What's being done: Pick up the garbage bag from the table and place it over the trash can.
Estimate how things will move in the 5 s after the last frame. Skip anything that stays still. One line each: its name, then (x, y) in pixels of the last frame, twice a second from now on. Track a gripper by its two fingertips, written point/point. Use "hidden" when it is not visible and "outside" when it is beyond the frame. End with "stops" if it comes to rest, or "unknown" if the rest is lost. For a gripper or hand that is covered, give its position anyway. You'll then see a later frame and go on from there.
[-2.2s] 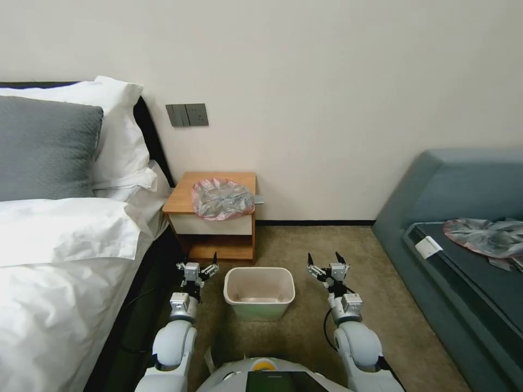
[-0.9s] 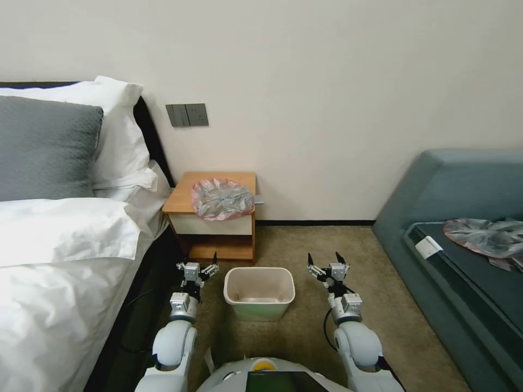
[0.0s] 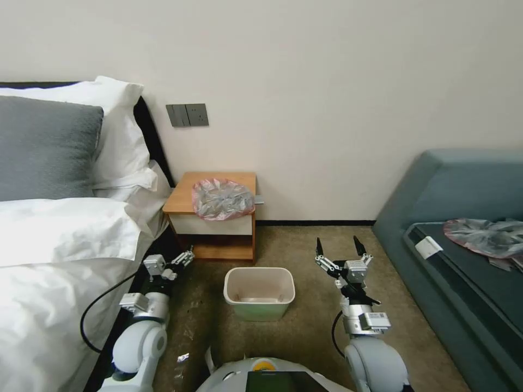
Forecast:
translucent gray garbage bag with red rim: (223, 199) (223, 199) (223, 199) (223, 199) (223, 199) (223, 199) (223, 199) (225, 199) (225, 203) (224, 217) (227, 240)
left gripper: (163, 247)/(193, 245) (163, 247)/(193, 244) (161, 247)/(188, 244) (162, 249)/(189, 246) (164, 250)/(189, 247) (165, 252)/(190, 248) (165, 252)/(190, 248) (167, 252)/(190, 249) (165, 251)/(189, 248) (160, 249)/(185, 246) (155, 248)/(181, 244)
right gripper: (318, 237)/(354, 235) (305, 226)/(336, 225) (269, 203)/(290, 206) (263, 199)/(282, 204) (258, 195)/(274, 203) (253, 193)/(268, 202) (255, 196)/(264, 203) (258, 198)/(261, 201) (258, 200)/(261, 202) (258, 212)/(261, 213) (261, 235)/(263, 237)

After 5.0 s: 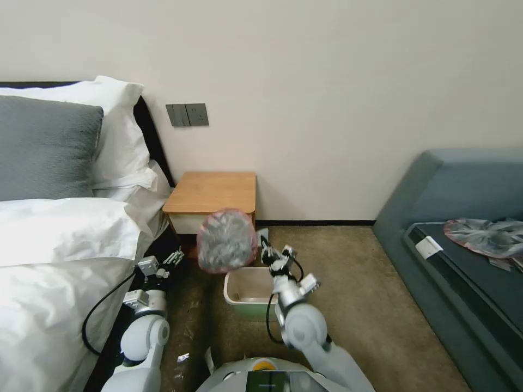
translucent gray garbage bag with red rim: (227, 240) (230, 266) (232, 278) (233, 280) stops
left gripper: (155, 248)/(181, 244) (155, 248)/(181, 244) (156, 248)/(182, 244) (158, 248)/(183, 245) (181, 251)/(206, 248) (210, 256)/(234, 255) (209, 264)/(234, 266) (208, 272)/(234, 277) (206, 276)/(231, 282) (210, 277)/(233, 283) (221, 276)/(233, 280)
right gripper: (261, 235)/(263, 237) (261, 261)/(264, 262) (264, 272)/(267, 274) (272, 275)/(281, 278) (288, 268)/(305, 274) (306, 256)/(330, 265) (318, 249)/(346, 256) (329, 241)/(362, 248) (352, 230)/(388, 242) (363, 225)/(398, 239) (361, 225)/(397, 239)

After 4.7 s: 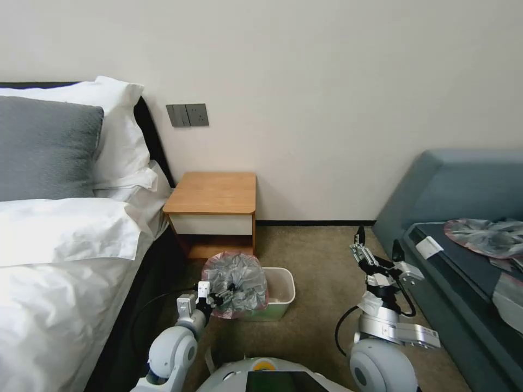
translucent gray garbage bag with red rim: (234, 285) (235, 283) (231, 287) (227, 274) (221, 259) (224, 257) (224, 257) (225, 257) (225, 256) (227, 252) (235, 253)
pale green trash can: (259, 293) (259, 293) (253, 296) (249, 283) (246, 265) (249, 265) (249, 265) (249, 266) (249, 267) (245, 266) (242, 264)
left gripper: (212, 277)/(235, 283) (227, 276)/(231, 278) (223, 277)/(226, 278) (218, 266)/(221, 268) (211, 248)/(215, 250) (214, 246)/(217, 247) (214, 246)/(218, 247) (215, 246)/(218, 247) (215, 246)/(218, 247) (211, 250)/(214, 251) (207, 249)/(210, 250)
right gripper: (361, 225)/(396, 239) (361, 225)/(397, 238) (360, 224)/(395, 237) (342, 225)/(375, 230) (268, 237)/(294, 235) (243, 252)/(265, 249) (243, 251)/(260, 249) (244, 249)/(256, 249) (245, 248)/(250, 249) (254, 244)/(257, 244) (268, 242)/(270, 242)

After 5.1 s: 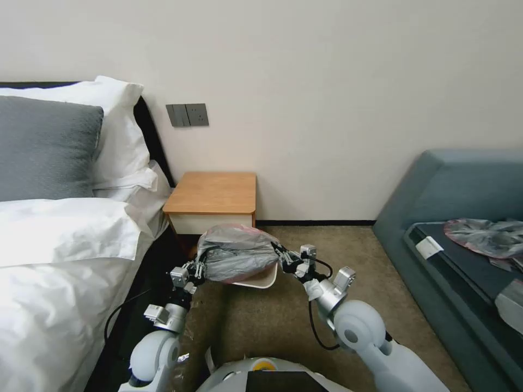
pale green trash can: (241, 264) (237, 259) (234, 256) (234, 256) (235, 257) (238, 258) (241, 259) stops
right gripper: (270, 242)/(273, 242) (274, 248)/(276, 247) (266, 252)/(279, 247) (262, 259)/(282, 237) (258, 265)/(273, 237) (259, 269)/(267, 241) (262, 272)/(268, 243) (266, 274)/(268, 246) (263, 272)/(262, 251) (261, 272)/(259, 258) (261, 275)/(260, 266)

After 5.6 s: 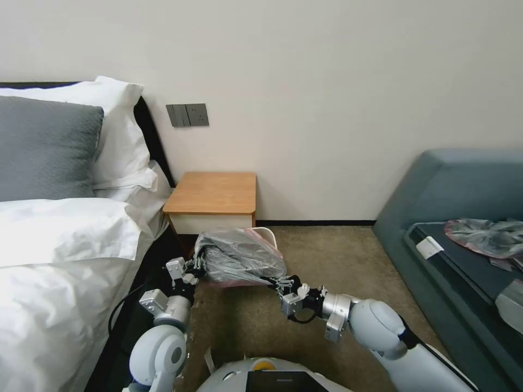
translucent gray garbage bag with red rim: (239, 258) (230, 256) (228, 256) (231, 256) (235, 256) (236, 257) (236, 257) (237, 256) (240, 251) (241, 245) (243, 243)
left gripper: (203, 246)/(207, 247) (194, 245)/(197, 246) (194, 242)/(197, 244) (200, 239)/(203, 241) (203, 237)/(207, 238) stops
right gripper: (260, 278)/(261, 275) (252, 288)/(254, 271) (249, 283)/(258, 260) (249, 266)/(268, 244) (249, 255)/(271, 236) (246, 253)/(266, 239) (251, 249)/(264, 242) (258, 242)/(261, 240) (266, 235)/(268, 232) (273, 228)/(275, 225) (279, 226)/(281, 224)

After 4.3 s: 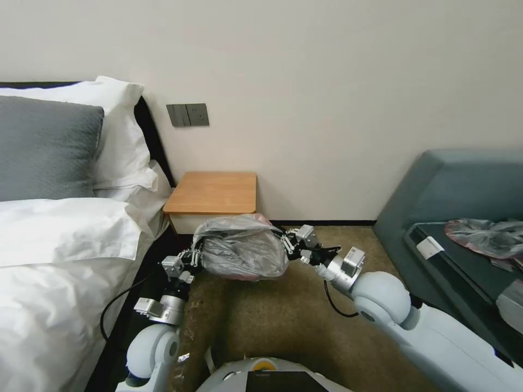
pale green trash can: (242, 247) (241, 245) (243, 243) (243, 245) (238, 243) stops
right gripper: (270, 229)/(273, 226) (276, 225)/(279, 222) (283, 228)/(285, 226) (283, 234)/(286, 233) (279, 241)/(282, 228) (278, 236)/(294, 212) (272, 244)/(291, 214) (266, 256)/(274, 235) (271, 251)/(271, 242) (271, 251)/(270, 247) (269, 257)/(269, 255)

